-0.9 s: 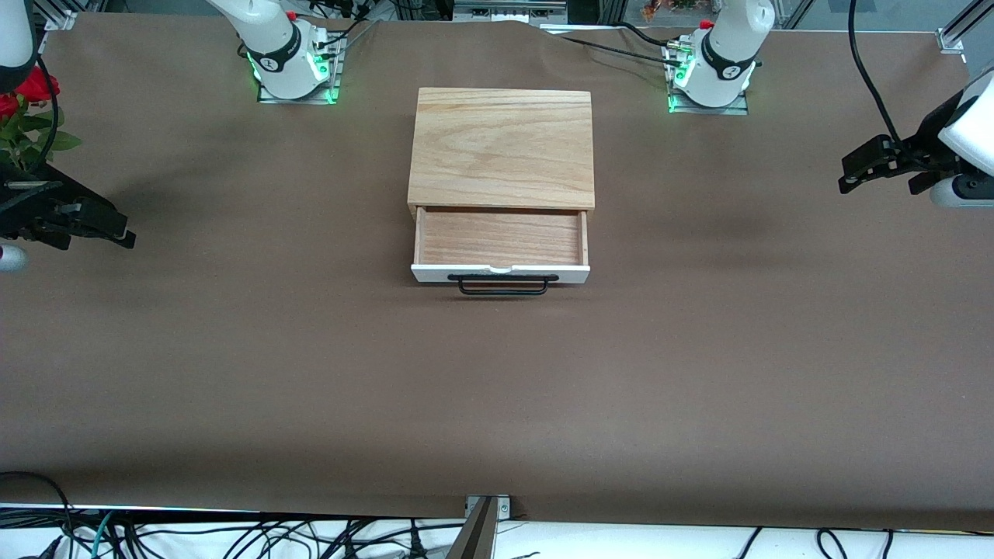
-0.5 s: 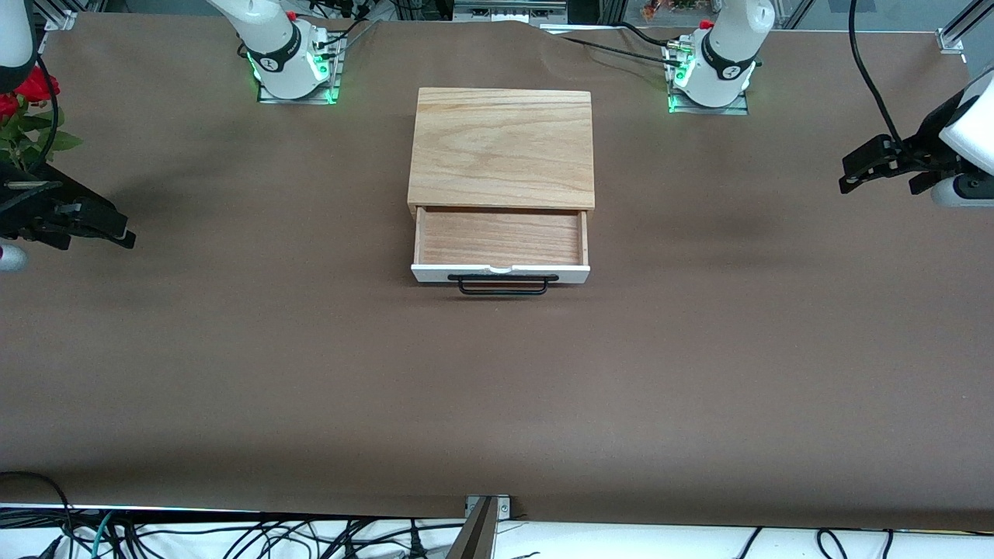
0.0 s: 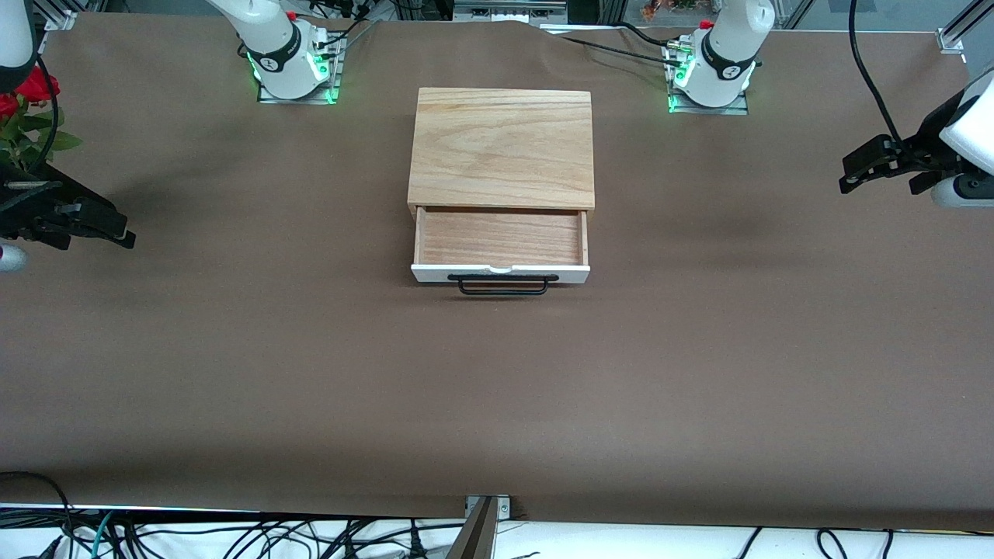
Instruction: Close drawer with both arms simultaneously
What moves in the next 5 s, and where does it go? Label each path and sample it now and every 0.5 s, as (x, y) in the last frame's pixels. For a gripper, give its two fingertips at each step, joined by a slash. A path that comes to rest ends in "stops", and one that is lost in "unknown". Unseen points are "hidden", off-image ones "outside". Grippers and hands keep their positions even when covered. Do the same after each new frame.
robot's left gripper: (843, 187)/(909, 187) (843, 187)/(909, 187) (844, 187)/(909, 187) (846, 187)/(911, 187) (846, 187)/(911, 187) (846, 187)/(911, 187) (838, 186)/(904, 187) (827, 193)/(891, 194) (753, 207)/(806, 214) (667, 256)/(711, 262) (581, 289)/(623, 291)
robot's right gripper: (72, 245)/(131, 244) (72, 245)/(131, 244) (72, 245)/(131, 244) (72, 245)/(131, 244) (71, 245)/(131, 244) (70, 246)/(129, 244) (70, 258)/(130, 257) (115, 268)/(173, 263) (237, 313)/(284, 304) (324, 328)/(366, 317) (380, 321)/(420, 308)

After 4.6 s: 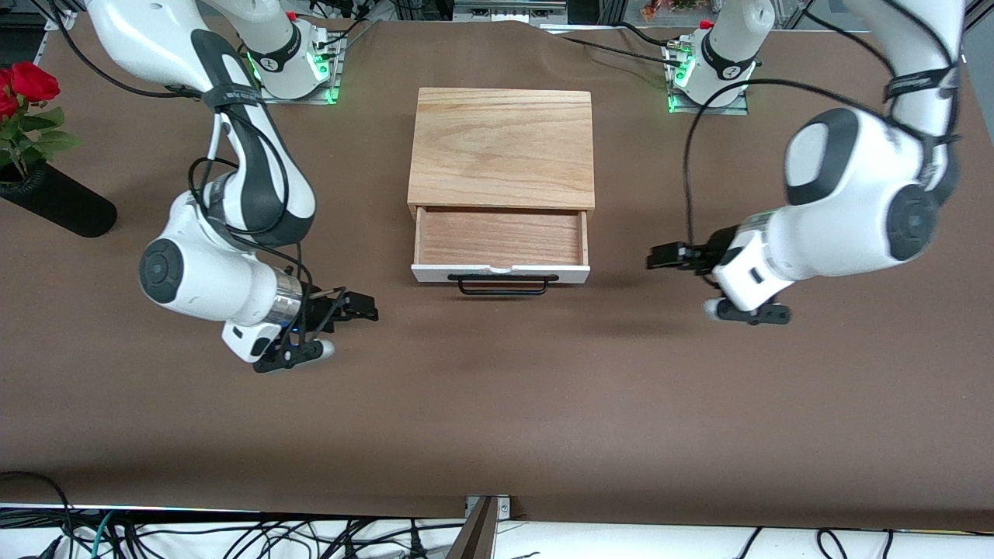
white-fronted wooden drawer with black handle: (500, 247) (500, 247) (500, 247) (500, 246) (501, 238) (502, 222) (502, 199) stops
robot's left gripper: (647, 263)/(692, 269) (576, 293)/(618, 295) (550, 294)/(590, 295) (529, 280)/(569, 281) (532, 269)/(572, 270) (528, 239)/(568, 243) (525, 211)/(565, 217) (527, 211)/(567, 217) (584, 244)/(629, 249) (663, 246)/(720, 251) (799, 184)/(867, 178)
robot's right gripper: (334, 328)/(375, 316) (389, 317)/(430, 305) (411, 298)/(451, 289) (413, 290)/(453, 281) (417, 283)/(457, 273) (418, 260)/(458, 249) (416, 242)/(455, 231) (411, 225)/(449, 213) (405, 240)/(444, 229) (341, 297)/(386, 288) (239, 322)/(289, 321)

